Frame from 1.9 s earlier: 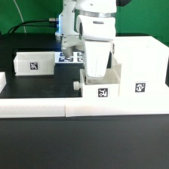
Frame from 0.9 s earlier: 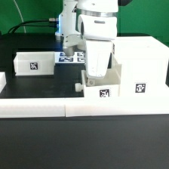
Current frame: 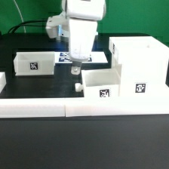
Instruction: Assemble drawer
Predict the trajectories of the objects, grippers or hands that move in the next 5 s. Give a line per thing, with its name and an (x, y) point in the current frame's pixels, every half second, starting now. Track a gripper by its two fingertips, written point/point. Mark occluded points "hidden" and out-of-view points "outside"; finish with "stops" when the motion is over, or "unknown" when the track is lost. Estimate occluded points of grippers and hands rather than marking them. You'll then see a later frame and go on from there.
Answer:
white drawer with knob: (101, 86) (101, 86) (101, 86) (101, 86) (105, 85) (105, 85) (105, 85) (106, 85) (106, 85) (107, 85) (117, 85)
gripper: (74, 72)/(73, 61) (61, 74)/(59, 63) (50, 82)/(49, 70) (66, 84)/(65, 72) (76, 86)/(77, 73) (76, 86)/(78, 73) (70, 87)/(69, 74) (84, 88)/(82, 74) (84, 88)/(84, 74) (84, 88)/(83, 74) (99, 90)/(96, 76)

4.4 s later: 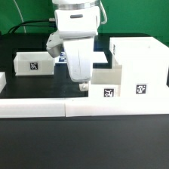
white drawer with knob: (106, 86) (114, 85) (125, 86) (125, 86) (126, 86) (127, 86) (128, 86) (128, 86) (129, 86) stops
gripper: (84, 88)/(83, 74) (94, 89)/(92, 75) (93, 88)/(90, 74) (83, 84)/(82, 71) (95, 85)/(92, 72) (102, 85)/(99, 71) (87, 87)/(86, 72) (100, 90)/(99, 75) (99, 90)/(101, 76) (88, 84)/(91, 71) (74, 76)/(79, 67)

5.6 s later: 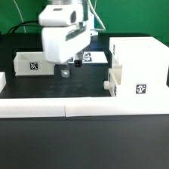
gripper: (66, 75)/(76, 67) (52, 60)/(72, 57) (50, 60)/(74, 58) (54, 57)/(78, 55) (59, 57)/(82, 55) (59, 58)/(83, 56) (55, 56)/(78, 54) (39, 55)/(62, 54) (38, 62)/(61, 60) (40, 64)/(62, 63) (48, 64)/(56, 63)

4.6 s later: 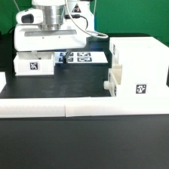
white drawer with knob: (35, 64) (36, 64) (40, 61) (47, 56) (56, 56) (64, 59) (69, 60) (74, 60) (79, 60) (82, 62) (87, 65)
gripper: (41, 64)/(62, 63) (48, 64)/(55, 63) (51, 64)/(52, 64) (59, 59)/(60, 59) (71, 52)/(72, 52) (77, 58)/(79, 57) (78, 58)/(79, 57) (73, 55)/(73, 55) (69, 56)/(69, 56) (71, 59)/(71, 59) (78, 64)/(78, 63)

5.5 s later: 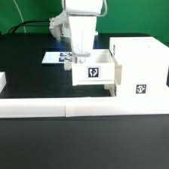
white drawer with knob: (92, 67) (93, 67) (94, 68) (95, 69) (98, 69) stops
gripper: (80, 64)/(80, 63) (82, 64)/(82, 63) (82, 65)/(82, 64) (83, 65)/(83, 64) (85, 65)/(85, 64) stops

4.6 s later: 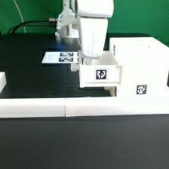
white drawer with knob: (99, 69) (98, 69) (99, 69) (98, 69) (97, 69) (95, 69) (96, 69) (96, 69) (96, 69) (98, 69) (101, 69)
gripper: (86, 65)/(86, 64) (85, 65)/(85, 64) (85, 65)/(85, 64) (84, 65)/(84, 64) (83, 65)/(83, 64) (82, 65)/(82, 64) (81, 65)/(81, 65) (82, 65)/(81, 65) (84, 65)/(84, 65) (82, 65)/(81, 65) (88, 65)/(88, 64)

